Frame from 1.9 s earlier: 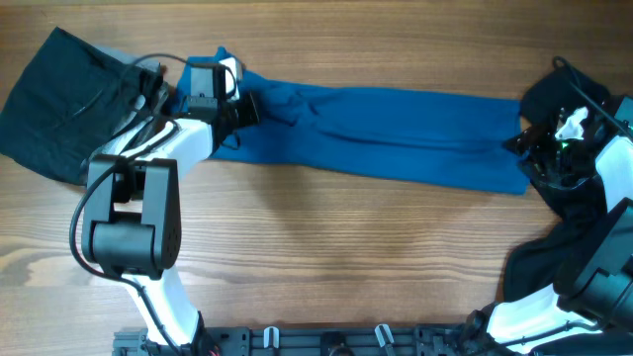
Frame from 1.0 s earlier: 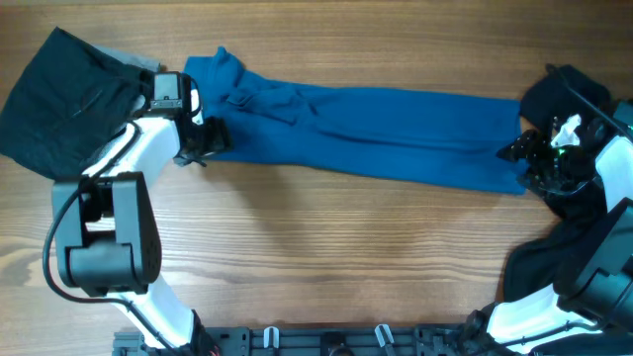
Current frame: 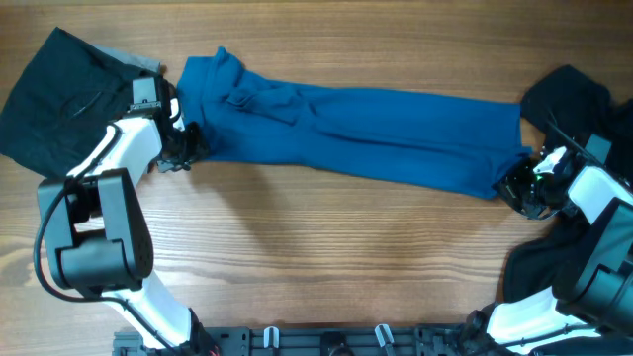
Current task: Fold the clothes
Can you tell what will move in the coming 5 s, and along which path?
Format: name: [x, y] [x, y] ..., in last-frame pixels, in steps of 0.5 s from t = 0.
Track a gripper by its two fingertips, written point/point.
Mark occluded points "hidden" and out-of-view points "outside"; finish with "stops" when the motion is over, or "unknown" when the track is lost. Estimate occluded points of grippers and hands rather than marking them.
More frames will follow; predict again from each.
blue shirt: [345, 131] [347, 151] [347, 159] stops
robot's left gripper: [196, 158]/[204, 154] [192, 216]/[213, 207] [180, 137]/[205, 127] [229, 143]/[246, 142] [250, 117]/[250, 117] [281, 98]/[281, 98] [284, 97]/[284, 97] [288, 96]/[297, 97] [215, 154]/[241, 149] [201, 178]/[222, 177] [178, 167]/[209, 169]
robot's right gripper: [494, 189]/[496, 190] [506, 184]/[523, 204] stops

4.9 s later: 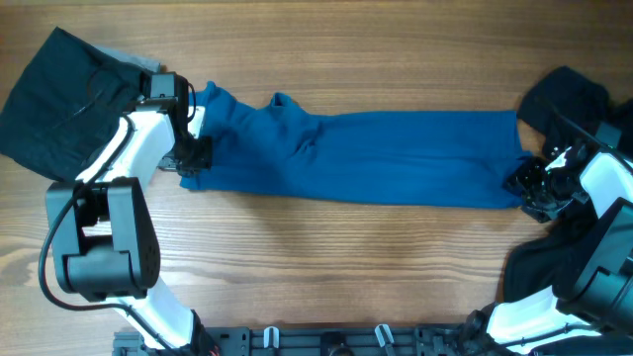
blue shirt: [344, 155] [343, 156] [343, 157] [343, 157] [343, 157] [343, 157] [343, 157] [341, 158] [337, 158] [342, 155] [321, 156]
robot's left gripper: [194, 165]/[197, 166] [233, 83]/[260, 86] [303, 108]/[306, 109] [273, 142]/[275, 142] [266, 115]/[296, 118] [251, 141]/[251, 141] [226, 136]/[263, 133] [241, 156]/[264, 152] [218, 124]/[252, 115] [189, 113]/[227, 106] [182, 112]/[222, 105]
robot's right gripper: [504, 186]/[522, 207] [504, 186]/[522, 207] [503, 187]/[522, 209] [503, 188]/[522, 209] [503, 188]/[521, 209] [502, 188]/[521, 210] [502, 188]/[521, 210] [504, 168]/[535, 196] [485, 165]/[499, 177] [536, 136]/[537, 137] [372, 140]/[374, 140]

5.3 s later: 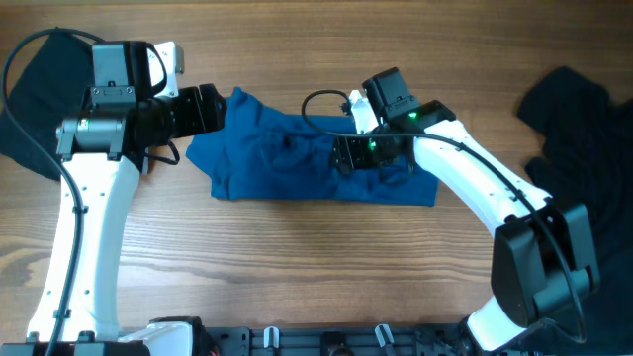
blue shirt: [313, 156] [313, 156] [313, 156] [314, 154] [316, 154] [319, 154] [334, 158] [320, 154] [328, 158] [331, 159] [340, 158]
robot's left gripper: [181, 113]/[224, 105] [181, 115]/[225, 108] [181, 116]/[225, 108] [182, 120]/[225, 113] [195, 164]/[240, 153] [203, 160]/[241, 146] [267, 156]/[276, 153] [247, 126]/[249, 126] [330, 146]/[369, 154] [279, 124]/[280, 124] [272, 137]/[275, 137]
robot's right gripper: [331, 160]/[357, 156] [383, 149]/[403, 151] [349, 127]/[352, 127] [357, 148]/[375, 153] [352, 186]/[355, 186] [365, 164]/[365, 164] [363, 174]/[363, 174] [391, 143]/[392, 144] [392, 144]/[400, 145] [357, 145]/[367, 143] [400, 172]/[408, 175]

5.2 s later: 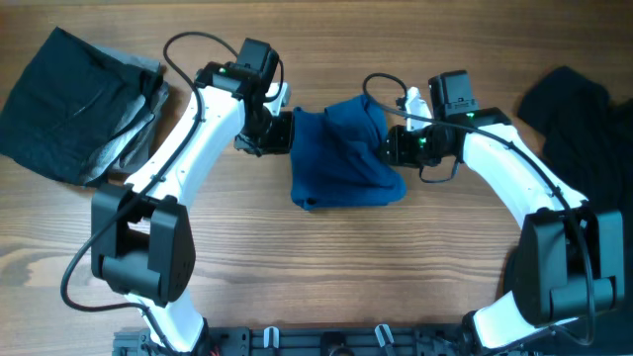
blue shirt: [344, 158] [348, 156] [352, 157] [351, 160] [319, 156] [111, 51] [87, 93] stops
robot's left gripper: [280, 149]/[288, 149] [298, 185]/[298, 185] [288, 185]/[295, 184] [298, 171]/[329, 161] [301, 188]/[304, 187] [98, 70]/[101, 66] [5, 109]/[35, 70] [120, 143]/[187, 159] [111, 165]/[181, 177] stops
robot's right gripper: [376, 154]/[384, 155] [375, 151]/[377, 152] [364, 139]/[371, 140] [364, 165]/[370, 166] [403, 142]/[409, 144] [416, 118]/[422, 119] [418, 124]/[424, 126] [484, 166]/[546, 158] [516, 151]/[582, 162] [444, 188]/[500, 181] [439, 186]/[492, 178]

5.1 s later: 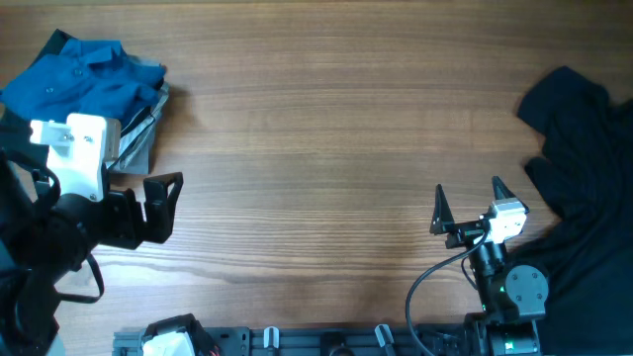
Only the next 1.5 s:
robot's left gripper: [110, 165]/[180, 177] [147, 132]/[212, 160] [184, 176]/[239, 202] [196, 184]/[246, 208]

